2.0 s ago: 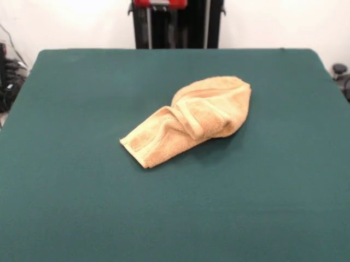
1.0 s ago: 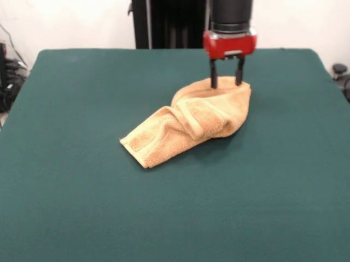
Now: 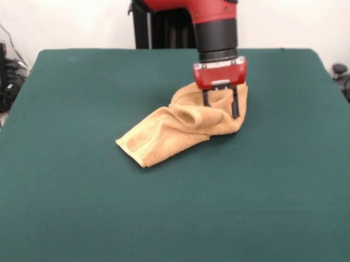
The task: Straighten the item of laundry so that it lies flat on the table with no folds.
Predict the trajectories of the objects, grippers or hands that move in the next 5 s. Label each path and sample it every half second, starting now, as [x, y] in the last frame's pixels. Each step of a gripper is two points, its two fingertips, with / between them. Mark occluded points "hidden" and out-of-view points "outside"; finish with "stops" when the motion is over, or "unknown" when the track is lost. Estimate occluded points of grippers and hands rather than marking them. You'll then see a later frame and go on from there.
orange towel: [186, 120] [186, 120] [188, 120] [192, 121] [197, 122] [203, 123] [207, 124] [211, 123] stops
red and black robot gripper: [209, 117]/[236, 117] [210, 120]/[237, 119] [215, 117]/[243, 116] [225, 116]/[252, 115] [233, 120]/[260, 117] [240, 120]/[266, 117] [248, 120]/[275, 116] [259, 121]/[286, 115] [264, 118]/[290, 111] [259, 121]/[285, 115] [263, 125]/[289, 117]

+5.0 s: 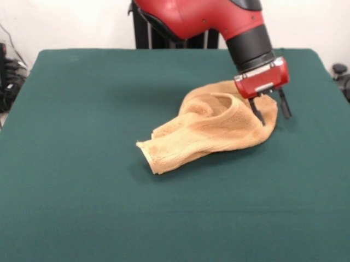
orange towel: [212, 124] [217, 128] [215, 129] [215, 129] [215, 132] [217, 138] [220, 143] [221, 146] stops
red and black robot gripper: [263, 125]/[289, 117] [269, 133]/[297, 127] [265, 135]/[293, 130] [265, 135]/[293, 130] [266, 139]/[293, 133] [269, 151]/[296, 143] [270, 162]/[299, 153] [269, 167]/[299, 158] [270, 168]/[301, 160] [267, 162]/[301, 156] [244, 150]/[277, 144]

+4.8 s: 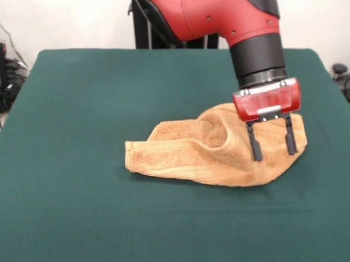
red and black robot gripper: [258, 160]/[293, 154] [222, 135]/[253, 129] [205, 124]/[233, 119] [217, 122]/[247, 116] [231, 121]/[262, 114] [232, 122]/[264, 115] [218, 128]/[247, 122] [208, 136]/[238, 129] [219, 137]/[250, 130] [220, 138]/[252, 131] [214, 138]/[246, 132]

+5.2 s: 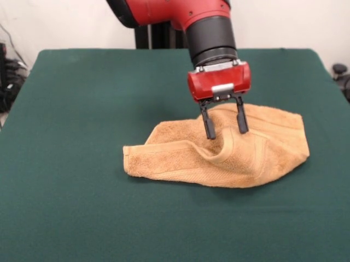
orange towel: [223, 147] [223, 147] [223, 147] [223, 147] [223, 147] [224, 151] [230, 157] [236, 164] stops
red and black robot gripper: [212, 139]/[244, 133] [210, 141]/[243, 135] [216, 148]/[248, 142] [216, 152]/[248, 146] [212, 154]/[243, 148] [216, 163]/[248, 156] [228, 172]/[261, 165] [240, 182]/[273, 175] [250, 184]/[279, 179] [266, 179]/[284, 179] [278, 177]/[292, 177]

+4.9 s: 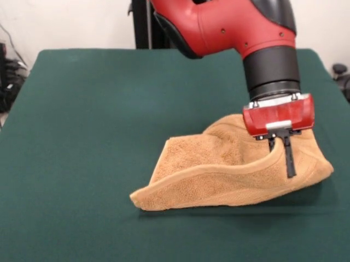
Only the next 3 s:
orange towel: [237, 165] [237, 165] [238, 184] [242, 190] [244, 192] stops
red and black robot gripper: [278, 177]/[292, 177] [279, 176]/[294, 176] [273, 177]/[310, 173] [276, 177]/[316, 172] [260, 171]/[298, 166] [215, 153]/[246, 148] [188, 140]/[216, 135]

